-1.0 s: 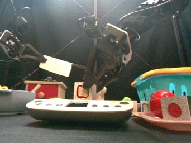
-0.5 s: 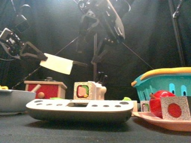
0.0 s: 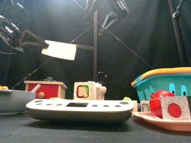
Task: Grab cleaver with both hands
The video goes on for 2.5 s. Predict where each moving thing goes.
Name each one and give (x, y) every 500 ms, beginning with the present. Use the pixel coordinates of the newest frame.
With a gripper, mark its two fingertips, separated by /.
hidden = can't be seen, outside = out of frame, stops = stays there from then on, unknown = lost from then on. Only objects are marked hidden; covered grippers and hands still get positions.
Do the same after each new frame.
white cleaver with dark handle: (62, 50) (76, 39) (81, 37) (84, 39) (84, 44) (84, 48)
left gripper: (48, 46)/(47, 47) (60, 35)/(59, 36) (65, 34)/(64, 35) (67, 35)/(66, 36) (67, 40)/(66, 41) (68, 43)/(67, 44)
right gripper: (87, 20)/(100, 35) (106, 23)/(113, 39) (114, 27)/(115, 45) (110, 32)/(110, 49) (107, 37)/(107, 46) (107, 44)/(107, 49)

